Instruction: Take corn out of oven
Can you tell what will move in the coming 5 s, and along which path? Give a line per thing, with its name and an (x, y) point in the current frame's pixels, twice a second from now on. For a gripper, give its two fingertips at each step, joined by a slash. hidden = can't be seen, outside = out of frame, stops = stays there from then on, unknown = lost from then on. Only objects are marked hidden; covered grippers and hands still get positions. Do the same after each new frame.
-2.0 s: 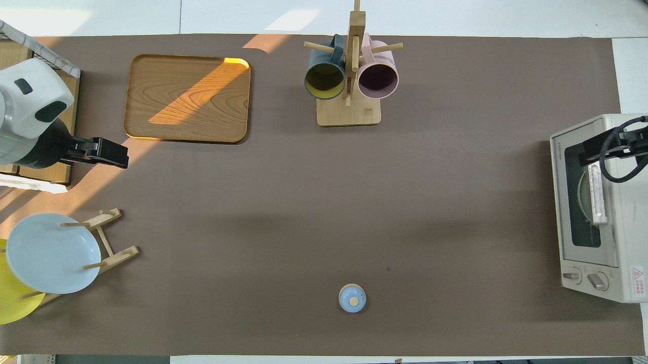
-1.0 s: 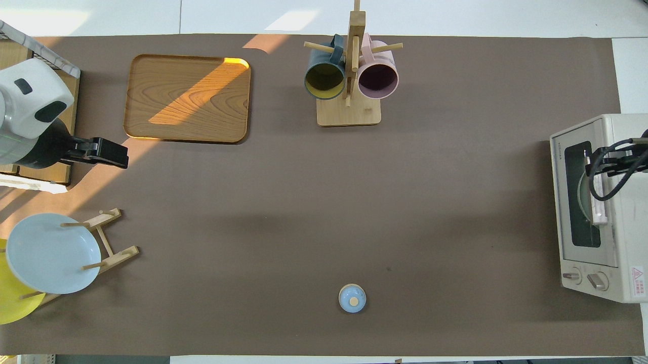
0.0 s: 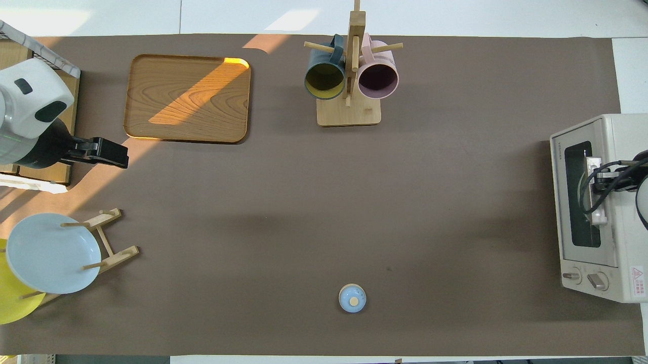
toaster oven door: (584, 193) (555, 194) (533, 196) (524, 198) stops
pale green plate: (603, 198) hidden hidden hidden (603, 198) hidden hidden (561, 190) hidden (377, 198) (357, 205)
yellow corn cob: hidden hidden hidden hidden (593, 200) hidden hidden (557, 189) hidden (387, 195) (369, 203)
robot's right gripper: (598, 189)/(598, 188) (547, 189)/(547, 189) (496, 186)/(496, 186) (487, 186)/(486, 186) (480, 180)/(479, 180) (530, 188)/(508, 187) (539, 196)/(512, 198) (528, 202)/(525, 203) (481, 192)/(480, 193) (363, 200)/(362, 200) (320, 203)/(317, 203)

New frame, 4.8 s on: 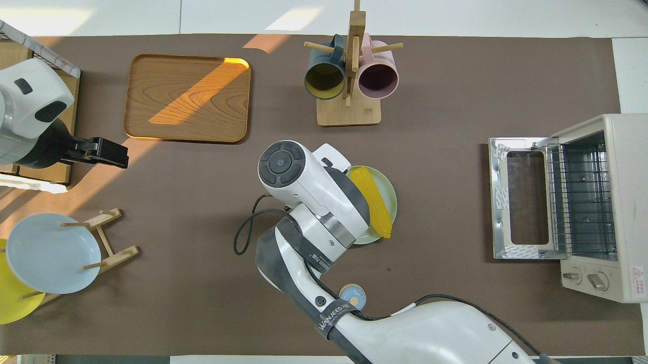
toaster oven door: (524, 198) (524, 198) (524, 198) (524, 198) (524, 198) (524, 198) (524, 198) (528, 197) (558, 193) (566, 193) (570, 193)
pale green plate: (358, 205) (355, 205) (354, 204) (354, 204) (354, 204) (354, 204) (354, 204) (354, 204) (354, 204) (351, 196) (349, 192)
yellow corn cob: (372, 202) (366, 203) (363, 203) (363, 203) (363, 203) (363, 203) (363, 203) (365, 204) (355, 203) (305, 174) (244, 144)
robot's left gripper: (121, 159)/(70, 157) (121, 159)/(70, 157) (126, 161)/(75, 158) (230, 190)/(181, 192) (347, 219)/(306, 226) (382, 198)/(345, 204) (378, 191)/(342, 194) (375, 191)/(342, 194) (363, 190)/(343, 190) (328, 167)/(307, 168) (251, 129)/(229, 129)
robot's right gripper: (326, 207)/(325, 208) (327, 194)/(313, 193) (401, 165)/(400, 165) (455, 183)/(455, 183) (473, 197)/(473, 197) (484, 199)/(483, 199) (486, 199)/(486, 199) (491, 198)/(491, 198) (556, 192)/(556, 192) (575, 196)/(575, 196) (596, 201)/(595, 201)

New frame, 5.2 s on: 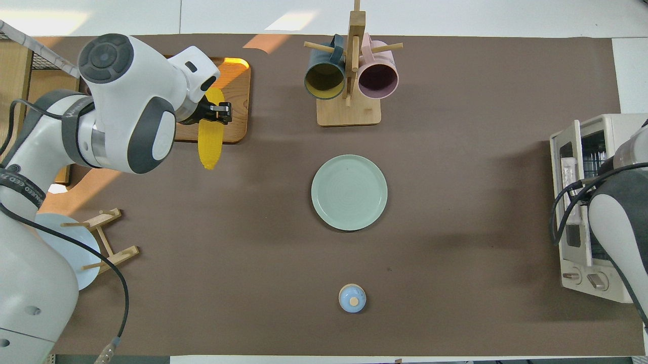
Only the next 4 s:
toaster oven door: (570, 193) (570, 193) (571, 193) (574, 193) (579, 193) (583, 193) stops
yellow corn cob: (211, 128) (189, 102) (187, 99) stops
robot's left gripper: (222, 116)/(200, 116) (198, 90)/(178, 89) (198, 89)/(179, 88) (196, 84)/(163, 82) (175, 75)/(136, 74) (128, 105)/(79, 107) (98, 162)/(43, 164) (103, 176)/(48, 178) (110, 175)/(56, 177)
robot's right gripper: (583, 200)/(583, 200) (562, 197)/(561, 198) (558, 202)/(557, 202) (562, 202)/(561, 202) (571, 205)/(570, 205) (592, 196)/(590, 197) (588, 200)/(573, 201) (614, 180)/(564, 185) (612, 181)/(561, 185)

